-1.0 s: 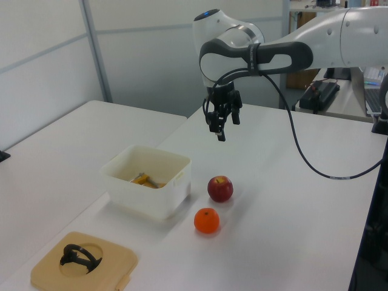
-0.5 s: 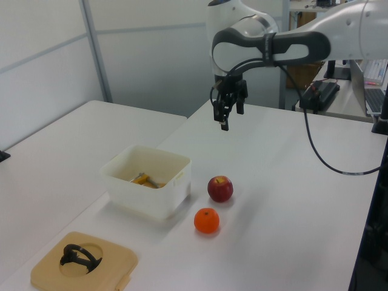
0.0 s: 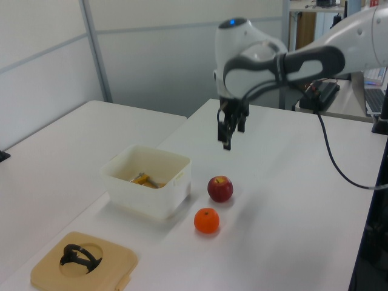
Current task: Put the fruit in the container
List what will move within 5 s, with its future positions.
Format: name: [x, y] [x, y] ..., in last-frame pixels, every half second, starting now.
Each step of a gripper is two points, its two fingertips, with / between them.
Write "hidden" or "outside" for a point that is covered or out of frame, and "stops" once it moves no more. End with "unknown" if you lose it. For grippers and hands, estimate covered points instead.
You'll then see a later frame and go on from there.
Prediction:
red apple: [220, 189] [220, 189] [220, 189] [221, 190] [222, 189] [222, 186] [212, 176] [185, 158] [172, 169] [170, 179] [170, 179]
gripper: [241, 132]/[228, 148] [231, 161]/[219, 178] [228, 177]/[218, 195] [226, 178]/[217, 197] [225, 172]/[216, 190] [227, 176]/[220, 194] [218, 164]/[209, 180] [194, 140]/[182, 153] [175, 151]/[158, 164] [196, 159]/[181, 175] [212, 194]/[201, 214]

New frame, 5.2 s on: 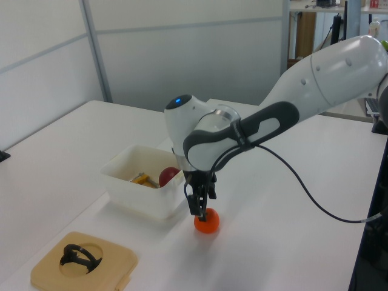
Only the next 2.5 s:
orange: [207, 221] [206, 219] [199, 202] [180, 167] [164, 153] hidden
gripper: [213, 199]/[203, 219] [216, 209]/[210, 230] [212, 200]/[207, 218] [190, 156]/[179, 168] [177, 153]/[164, 166] [199, 145]/[185, 161]

